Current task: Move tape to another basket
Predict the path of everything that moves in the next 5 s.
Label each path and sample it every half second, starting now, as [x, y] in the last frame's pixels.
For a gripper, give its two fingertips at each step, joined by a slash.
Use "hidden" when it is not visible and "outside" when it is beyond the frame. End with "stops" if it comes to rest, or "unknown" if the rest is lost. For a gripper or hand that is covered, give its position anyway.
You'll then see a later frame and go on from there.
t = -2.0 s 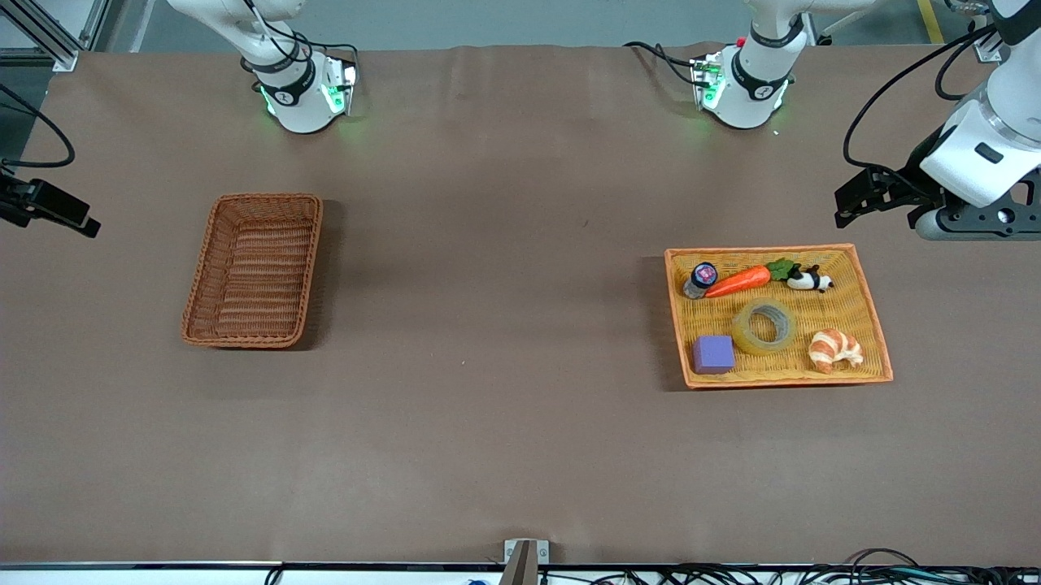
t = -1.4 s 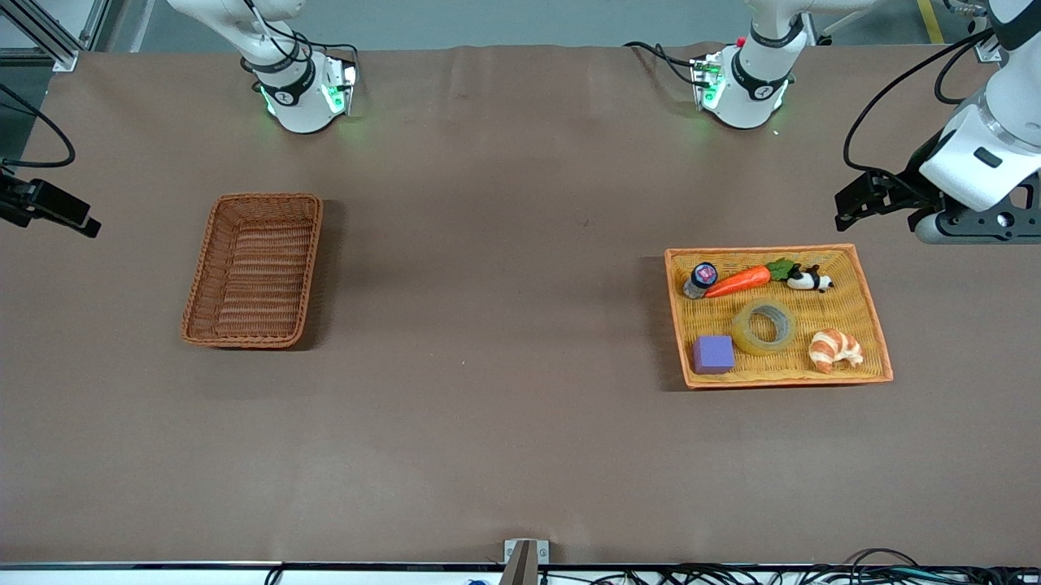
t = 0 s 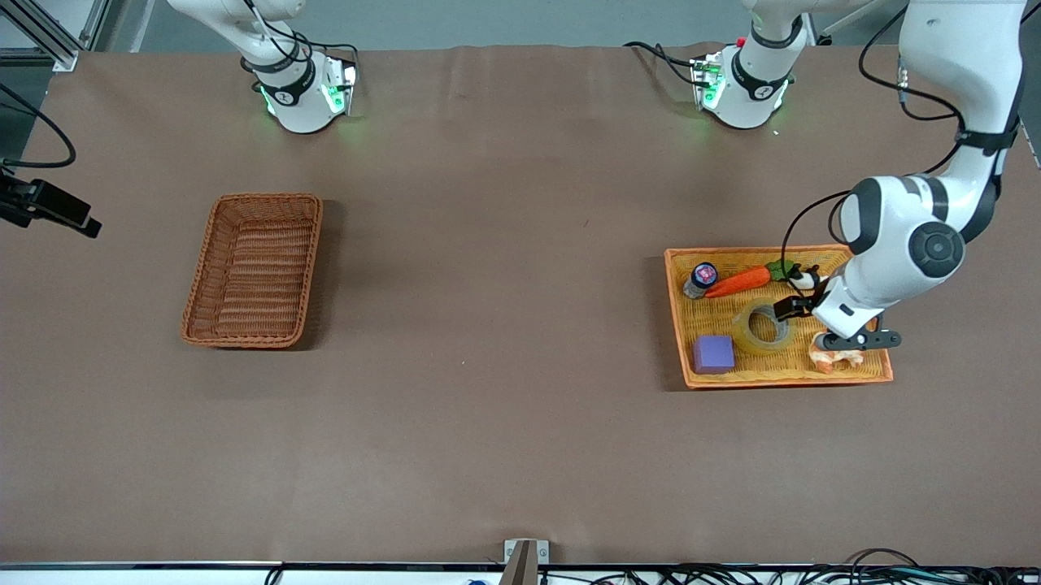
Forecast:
yellow tape roll: [763, 327] [763, 327] [766, 328] [762, 325] [711, 296] [586, 273] [504, 285] [477, 295] [466, 305] [458, 311] [457, 312]
robot's left gripper: [782, 317]/[826, 315] [767, 322]/[804, 320] [780, 333]/[790, 333] [802, 338]/[813, 337] [735, 302]/[747, 302] [608, 277]/[619, 278] [518, 284]/[528, 284] [496, 288]/[506, 286] [481, 300]/[490, 298] [458, 316]/[485, 309] [509, 325]/[556, 308]
robot's right gripper: [32, 221]/[95, 231] [32, 221]/[95, 231] [32, 221]/[95, 231] [32, 221]/[95, 231] [32, 222]/[95, 231] [31, 222]/[94, 232] [31, 222]/[94, 232] [35, 237]/[98, 247] [47, 252]/[109, 261] [56, 258]/[117, 265] [197, 300]/[254, 300]

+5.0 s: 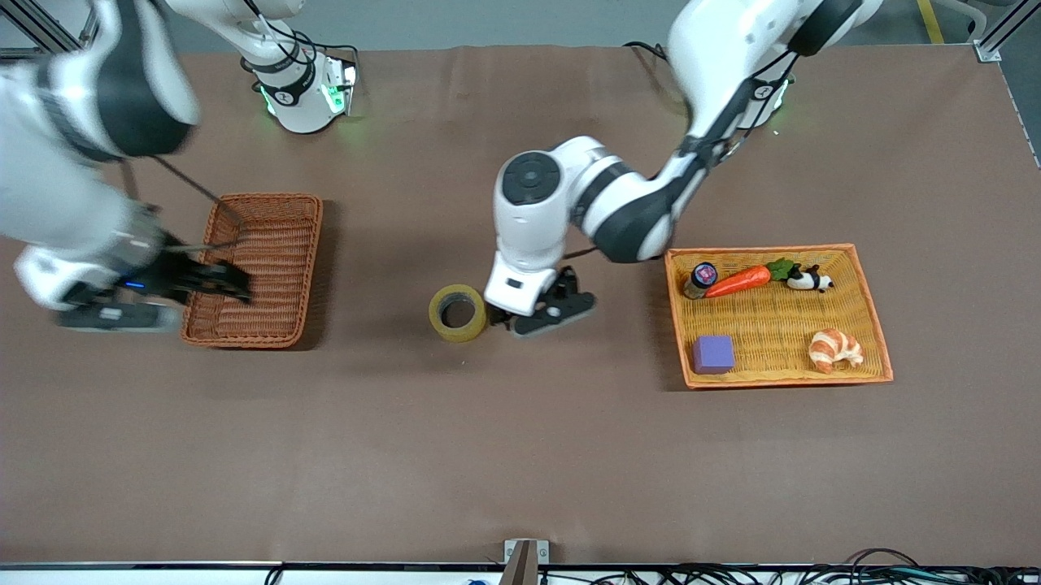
yellow tape roll: [457, 312] [457, 312] [457, 312] [457, 312] [461, 312] [416, 307] [340, 299] [261, 276] [250, 262] [267, 268] [267, 268]
robot's left gripper: [507, 325]/[553, 307] [605, 327]/[659, 313] [690, 281]/[750, 277] [801, 235]/[865, 234] [801, 225]/[864, 227] [812, 245]/[876, 246] stops
robot's right gripper: [190, 299]/[247, 299] [342, 317]/[391, 311] [405, 316]/[448, 308] [421, 312]/[463, 301] [428, 315]/[457, 307] [433, 312]/[442, 311] [320, 303]/[332, 303] [194, 281]/[206, 280] [228, 268]/[238, 267] [236, 270]/[249, 268] [173, 277]/[220, 275]

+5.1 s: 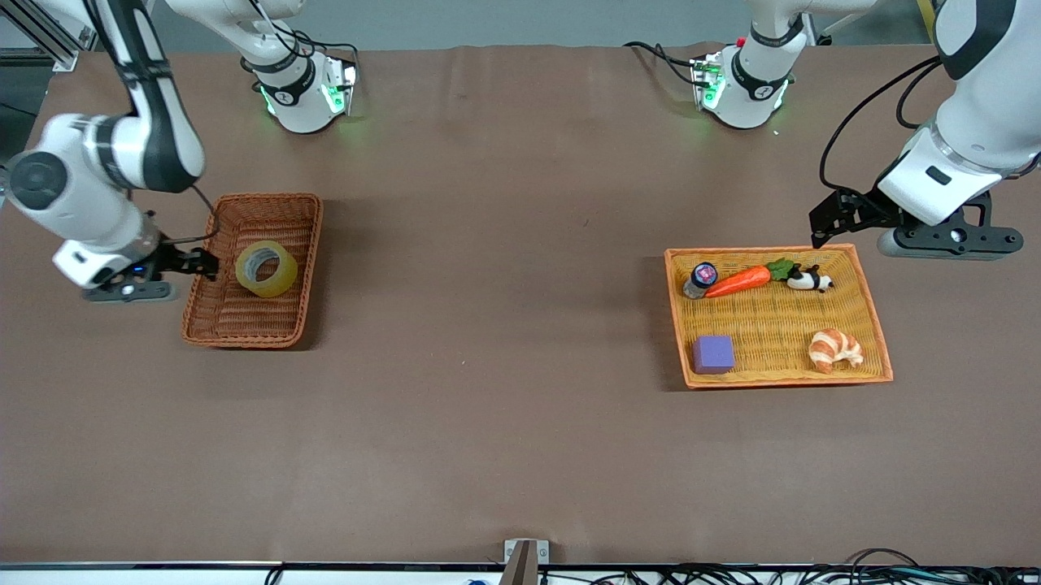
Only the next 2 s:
robot's right gripper: [161, 279]/[211, 276] [96, 264]/[158, 268] [18, 218]/[91, 225] [28, 217]/[98, 222] [20, 224]/[92, 225]

